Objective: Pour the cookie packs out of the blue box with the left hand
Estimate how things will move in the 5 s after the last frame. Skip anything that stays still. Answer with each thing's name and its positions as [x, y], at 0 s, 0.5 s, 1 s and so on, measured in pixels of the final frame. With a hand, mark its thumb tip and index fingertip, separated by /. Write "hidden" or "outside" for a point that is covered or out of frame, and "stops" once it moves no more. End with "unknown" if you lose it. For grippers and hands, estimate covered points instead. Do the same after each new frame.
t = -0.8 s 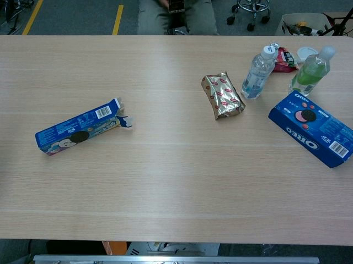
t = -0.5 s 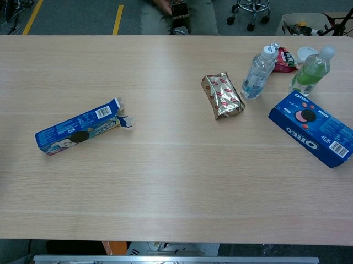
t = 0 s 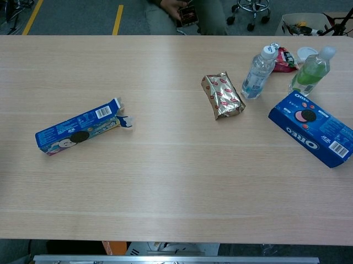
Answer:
long blue cookie box: [81, 127] [81, 127] [81, 127] [81, 127] [81, 127] [80, 126] [81, 123] [79, 108] [78, 101] [80, 100] [81, 103]
left robot hand: outside outside [28, 151]/[42, 97] [47, 153]/[59, 105] [57, 151]/[66, 111] [57, 147]/[63, 118] [58, 143]/[61, 119] [57, 126]/[57, 103] [50, 112]/[57, 90] [44, 103]/[58, 84] [43, 101]/[58, 85]

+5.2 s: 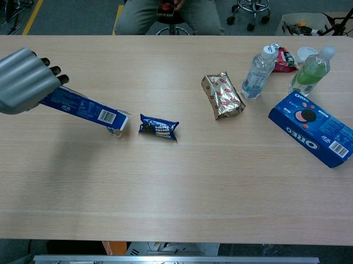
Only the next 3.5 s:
long blue cookie box: [82, 107] [71, 101] [74, 102] [61, 95] [51, 87] [60, 92] [62, 97] [59, 105]
left robot hand: [42, 102]/[58, 88] [35, 96]/[51, 82] [39, 98]/[53, 85] [20, 92]/[35, 78] [13, 97]/[27, 75] [33, 107]/[40, 82] [36, 113]/[41, 89] [30, 106]/[34, 64]

